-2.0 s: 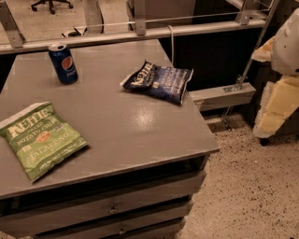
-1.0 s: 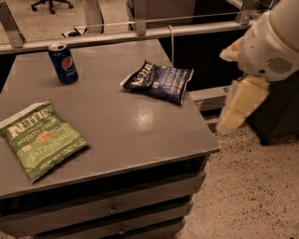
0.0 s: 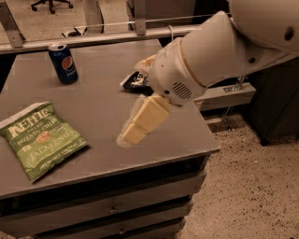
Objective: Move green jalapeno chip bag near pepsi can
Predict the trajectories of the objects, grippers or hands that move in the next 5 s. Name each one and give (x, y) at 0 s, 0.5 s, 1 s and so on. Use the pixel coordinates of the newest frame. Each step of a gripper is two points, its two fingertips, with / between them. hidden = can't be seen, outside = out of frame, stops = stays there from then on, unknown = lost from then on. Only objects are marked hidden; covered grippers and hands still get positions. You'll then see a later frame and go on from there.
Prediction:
green jalapeno chip bag: (41, 140) (41, 140) (41, 140) (41, 140) (41, 140) (40, 141) (35, 144) (36, 143) (49, 133) (64, 120) (77, 108)
robot gripper: (121, 143)/(136, 67) (114, 148)/(130, 72) (90, 162)/(108, 90) (63, 167)/(83, 99) (43, 170)/(65, 105) (39, 168)/(60, 112) (39, 157)/(52, 124) (44, 144)/(49, 131) (54, 132)/(59, 122) (67, 118)/(71, 108) (78, 106)/(82, 96)

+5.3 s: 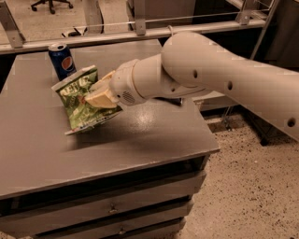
green jalapeno chip bag: (85, 101) (98, 77) (115, 51) (114, 53) (112, 54) (108, 58) (98, 63) (89, 65) (88, 66) (88, 68) (89, 70)
blue pepsi can: (64, 64) (64, 64) (64, 64) (64, 64) (64, 64) (64, 64) (61, 64) (58, 65) (56, 65) (54, 66) (54, 66)
robot gripper: (85, 98)/(90, 89) (97, 75)/(102, 66) (114, 50)/(119, 41) (113, 51)/(117, 43) (112, 53)/(116, 45) (108, 55)/(112, 48) (97, 59)/(101, 52) (89, 62)/(93, 55) (88, 63)/(92, 56) (86, 66)/(93, 55) (86, 77)/(101, 47)

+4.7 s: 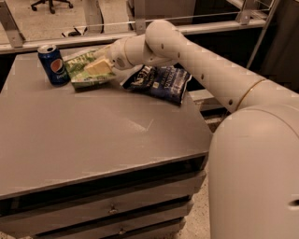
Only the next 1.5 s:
robot gripper: (84, 70)/(94, 53) (88, 78)/(107, 43) (107, 70)/(130, 23) (123, 62)/(148, 7)

